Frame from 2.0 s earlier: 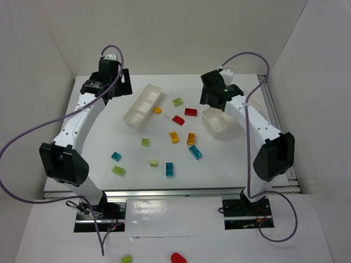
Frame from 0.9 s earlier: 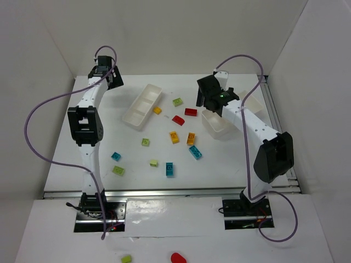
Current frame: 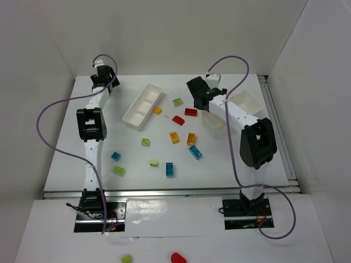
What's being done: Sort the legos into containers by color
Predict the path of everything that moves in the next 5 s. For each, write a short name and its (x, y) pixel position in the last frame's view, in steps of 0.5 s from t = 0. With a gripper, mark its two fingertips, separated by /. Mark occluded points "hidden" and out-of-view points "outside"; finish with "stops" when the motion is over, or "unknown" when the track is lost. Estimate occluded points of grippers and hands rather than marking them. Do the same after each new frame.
robot's left gripper: (102, 87)/(114, 81) (104, 84)/(112, 81) (104, 83)/(111, 81) (104, 86)/(112, 84) (106, 84)/(112, 82) (107, 84)/(111, 83) (107, 86)/(111, 85) (107, 96)/(112, 94) (119, 85)/(124, 84) (143, 92)/(148, 91) (148, 93)/(156, 93)

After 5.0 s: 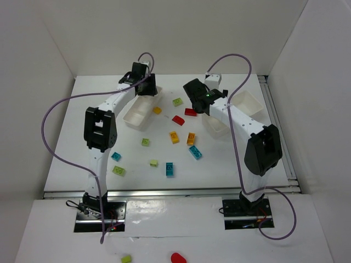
rounded red brick: (178, 120) (178, 120) (178, 120) (178, 120) (178, 120) hidden hidden (144, 108) stops
robot's left gripper: (148, 93)/(156, 92) (138, 81)/(155, 81) (124, 112)/(142, 110) (115, 118)/(132, 113) (111, 117)/(129, 112) (98, 115)/(115, 107) (98, 118)/(115, 110) (99, 119)/(115, 111) (110, 119)/(127, 113) (114, 119)/(131, 114) (114, 119)/(131, 114)
robot's right gripper: (205, 105)/(223, 108) (195, 113)/(214, 114) (175, 121)/(191, 118) (174, 125)/(188, 120) (175, 120)/(181, 118) (150, 110)/(155, 107) (139, 104)/(144, 101) (142, 98)/(155, 93) (178, 103)/(194, 105) (177, 115)/(192, 116) (168, 118)/(183, 118)

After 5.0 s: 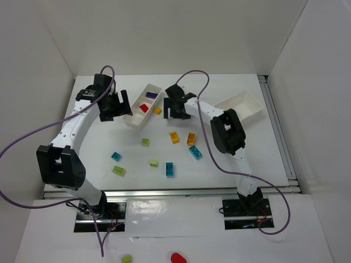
rectangular red brick: hidden (189, 111) (190, 112) hidden hidden (146, 102) stops
large white three-compartment tray: (233, 114) (233, 114) (233, 114) (233, 114) (233, 114) (233, 114) (233, 114) (232, 114) (223, 118) (211, 120) (212, 120)
robot's left gripper: (114, 119)/(131, 114) (113, 119)/(130, 115) (112, 119)/(129, 114) (110, 118)/(128, 113) (101, 121)/(118, 113) (101, 122)/(118, 114) (101, 122)/(118, 114) (113, 116)/(130, 110) (118, 117)/(135, 112) stops
robot's right gripper: (168, 118)/(183, 118) (181, 107)/(194, 113) (186, 106)/(195, 110) (171, 106)/(177, 107) (139, 89)/(145, 88) (136, 99)/(149, 96) (168, 85)/(185, 85) (196, 121)/(213, 123) (176, 112)/(191, 113) (161, 91)/(178, 90) (165, 95)/(180, 93)

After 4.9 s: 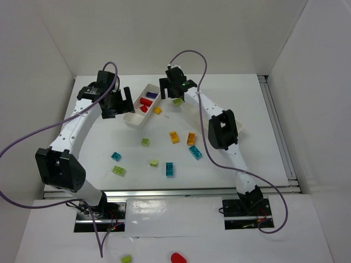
long teal brick: (169, 169) (169, 169) (169, 169) (177, 164) (200, 149) (222, 134) hidden (225, 136) stops
long teal brick: (195, 152) hidden hidden hidden hidden (195, 152) (195, 152) (195, 152) (203, 147) (221, 132) (223, 127)
robot's left gripper: (115, 116)/(133, 112) (111, 138)/(128, 133) (102, 151)/(120, 143) (104, 150)/(122, 142) (106, 148)/(124, 140) (117, 142)/(135, 137) (118, 140)/(136, 135) (117, 140)/(135, 135) (136, 131)/(153, 127) (164, 139)/(181, 137) (165, 139)/(179, 138)
robot's right gripper: (164, 96)/(179, 94) (157, 102)/(173, 96) (162, 161)/(178, 153) (162, 168)/(176, 162) (173, 159)/(179, 156) (220, 117)/(227, 119) (202, 127)/(219, 127) (186, 154)/(201, 148) (193, 153)/(199, 151) (220, 124)/(227, 125) (222, 117)/(239, 122)

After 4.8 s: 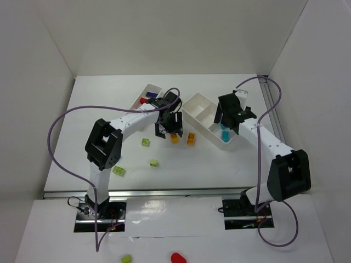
long teal brick: (224, 126) (221, 128) (218, 130) (217, 130) hidden hidden (217, 130) (217, 130) (217, 130) (217, 130) (217, 134)
yellow-orange brick: (174, 137) (180, 129) (187, 121) (205, 111) hidden hidden (205, 122) (204, 121) (204, 120) (204, 119) (203, 126)
orange brick: (191, 139) (191, 139) (191, 139) (191, 139) (191, 139) (189, 138) (200, 129) (207, 123) (207, 123) (207, 123) (207, 129)
robot's left gripper: (165, 138)/(180, 136) (168, 139)/(177, 138) (179, 126)/(184, 126) (200, 113)/(216, 111) (164, 103)/(181, 99) (128, 127)/(146, 123) (136, 155)/(154, 154) (143, 165)/(160, 167) (145, 166)/(159, 168) (153, 158)/(159, 159) (139, 126)/(145, 125)
robot's right gripper: (222, 120)/(239, 124) (222, 116)/(239, 121) (222, 119)/(240, 124) (228, 121)/(247, 128) (191, 139)/(209, 140) (182, 139)/(194, 140) (187, 128)/(193, 128) (209, 112)/(215, 114) (203, 111)/(219, 114) (181, 101)/(196, 102) (176, 124)/(189, 123)

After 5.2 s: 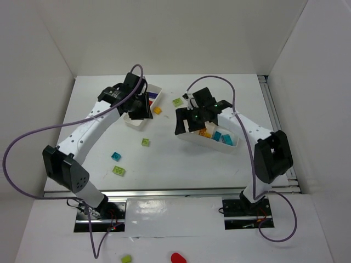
large lime green brick: (118, 171) (118, 171) (118, 171) (118, 171) (121, 169) (129, 159) (158, 124) (187, 116) (191, 124) stops
robot's left gripper: (144, 119)/(151, 118) (185, 117)/(191, 117) (168, 119)/(183, 120) (113, 168)/(131, 158) (113, 176)/(125, 163) (120, 167)/(125, 163) (155, 122)/(161, 120) (182, 111)/(197, 111) (144, 124)/(163, 121) (99, 155)/(115, 143) (100, 163)/(113, 149)
robot's right gripper: (176, 133)/(189, 131) (217, 108)/(236, 111) (217, 111)/(235, 115) (201, 114)/(219, 116) (199, 116)/(216, 117) (198, 116)/(216, 117) (203, 115)/(221, 117) (217, 114)/(236, 120) (197, 121)/(215, 122) (149, 145)/(163, 135) (142, 147)/(152, 138)

